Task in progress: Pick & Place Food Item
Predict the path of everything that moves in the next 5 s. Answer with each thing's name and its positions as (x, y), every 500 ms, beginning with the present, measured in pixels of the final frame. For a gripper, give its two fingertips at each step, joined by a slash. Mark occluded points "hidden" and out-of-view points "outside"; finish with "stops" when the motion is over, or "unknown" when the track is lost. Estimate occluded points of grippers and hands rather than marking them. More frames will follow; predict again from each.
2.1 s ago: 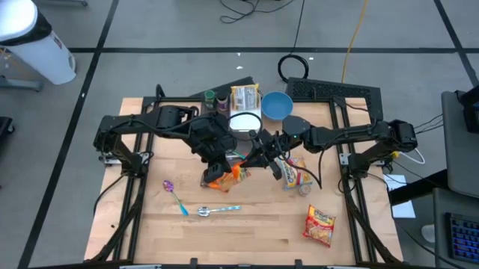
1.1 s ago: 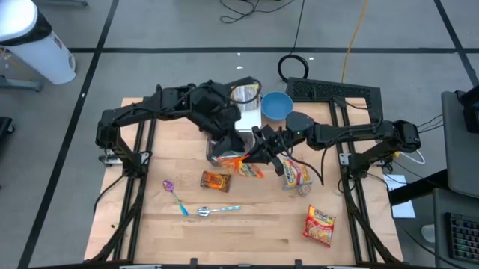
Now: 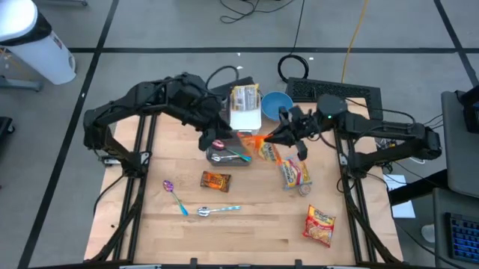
orange ramen packet: (260, 147) (268, 146) (271, 141) (274, 137) (273, 136) (271, 135) (271, 133) (271, 131) (270, 126) (268, 127) (267, 130)
robot's left gripper: (231, 130)/(232, 137) (244, 132)/(246, 139) (258, 132)/(259, 138) (260, 123)/(261, 129) (261, 122)/(260, 128) (262, 119)/(261, 125) (262, 121)/(261, 121) (262, 118)/(262, 119) (261, 117)/(261, 117) (261, 119)/(261, 119) (261, 122)/(261, 122)
robot's right gripper: (264, 140)/(264, 140) (271, 133)/(271, 133) (276, 128)/(276, 128) (277, 130)/(277, 130) (277, 131)/(277, 131) (276, 130)/(276, 130) (275, 130)/(275, 130) (275, 130)/(275, 130) (275, 125)/(272, 117) (275, 117)/(273, 107) (276, 125)/(273, 115)

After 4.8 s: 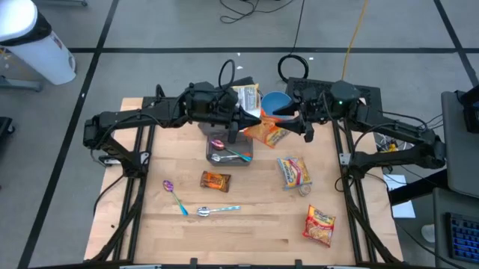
orange ramen packet: (267, 129) (266, 131) (264, 132) (263, 133) (264, 132) (262, 124) (246, 100) (242, 88) (245, 83) (246, 87) (246, 93)
robot's left gripper: (261, 121)/(261, 121) (260, 123)/(260, 123) (260, 124)/(260, 124) (259, 128)/(259, 128) (259, 117)/(259, 122) (232, 95)/(229, 101) (207, 100)/(204, 109) (197, 104)/(195, 113) (202, 90)/(202, 99) (207, 88)/(207, 97) (207, 88)/(207, 96)
robot's right gripper: (275, 123)/(273, 113) (271, 127)/(269, 119) (270, 124)/(269, 119) (270, 123)/(270, 123) (270, 123)/(270, 123) (270, 118)/(270, 118) (245, 90)/(245, 90) (236, 77)/(236, 77) (244, 72)/(244, 72) (244, 72)/(244, 72) (244, 79)/(244, 79)

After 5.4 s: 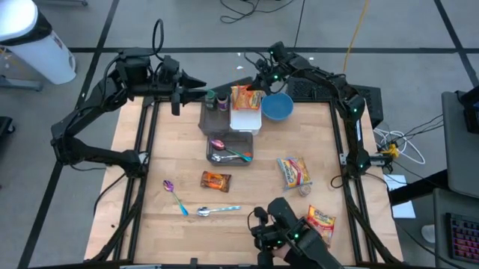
robot's left gripper: (206, 84)/(206, 92) (205, 84)/(206, 92) (205, 84)/(206, 92) (205, 84)/(206, 92) (205, 84)/(206, 91) (197, 79)/(199, 86) (171, 101)/(173, 108) (171, 140)/(172, 144) (159, 169)/(162, 172) (166, 171)/(172, 172) (164, 180)/(172, 182)
robot's right gripper: (246, 89)/(246, 89) (241, 94)/(241, 94) (241, 94)/(241, 94) (240, 94)/(240, 94) (241, 93)/(241, 90) (241, 82)/(242, 77) (241, 72)/(243, 68) (239, 113)/(238, 108) (233, 136)/(232, 131) (234, 157)/(232, 151) (235, 175)/(232, 168)

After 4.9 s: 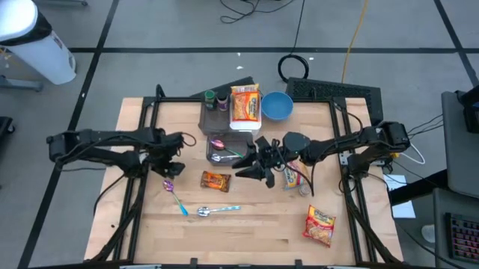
iridescent purple-blue spoon: (175, 197) (175, 197) (175, 197) (175, 197) (175, 197) (175, 197) (175, 197) (176, 197) (176, 198) (180, 184) (188, 157)
robot's left gripper: (163, 179)/(170, 181) (170, 178)/(178, 178) (167, 197)/(176, 195) (169, 200)/(177, 198) (170, 195)/(176, 194) (168, 196)/(173, 195) (172, 197)/(177, 196) (173, 197)/(174, 197) (175, 197)/(175, 197) (176, 195)/(176, 195) (188, 169)/(188, 169)
robot's right gripper: (235, 173)/(232, 167) (234, 170)/(231, 164) (232, 156)/(231, 149) (236, 137)/(234, 131) (244, 147)/(239, 143) stops

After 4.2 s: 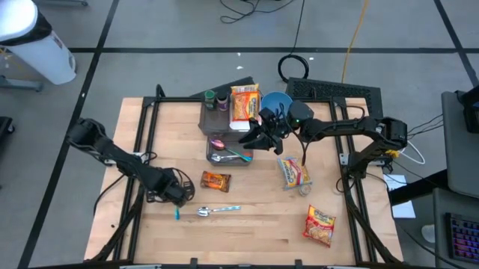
iridescent purple-blue spoon: (176, 198) (184, 171) (192, 145) (204, 123) (221, 114) (230, 110) (237, 102) (231, 103) (231, 104) (243, 82) (262, 73)
robot's left gripper: (175, 196)/(175, 196) (181, 187)/(181, 187) (190, 151)/(191, 151) (204, 119)/(204, 119) (226, 110)/(226, 110) (233, 106)/(233, 106) (236, 107)/(236, 107) (236, 105)/(236, 105) (242, 105)/(243, 106) (240, 101)/(242, 103) (200, 93)/(202, 97)
robot's right gripper: (243, 146)/(239, 141) (243, 146)/(239, 141) (240, 149)/(237, 145) (234, 150)/(234, 144) (233, 137)/(234, 130) (234, 128)/(237, 122) (238, 123)/(239, 121) (240, 117)/(240, 117) (240, 116)/(240, 116) (248, 101)/(248, 101) (270, 88)/(270, 88)

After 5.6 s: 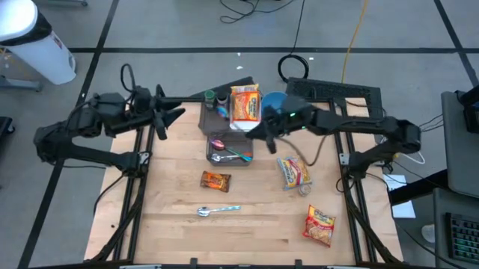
iridescent purple-blue spoon: (234, 123) (228, 133) (222, 143) (223, 149) (227, 152) stops
robot's right gripper: (246, 135)/(246, 135) (230, 141)/(230, 141) (232, 142)/(232, 142) (238, 151)/(238, 151) (240, 156)/(240, 156) (237, 155)/(237, 155) (237, 155)/(237, 155) (236, 157)/(236, 157) (236, 157)/(236, 156) (236, 153)/(237, 148) (231, 130)/(233, 125)

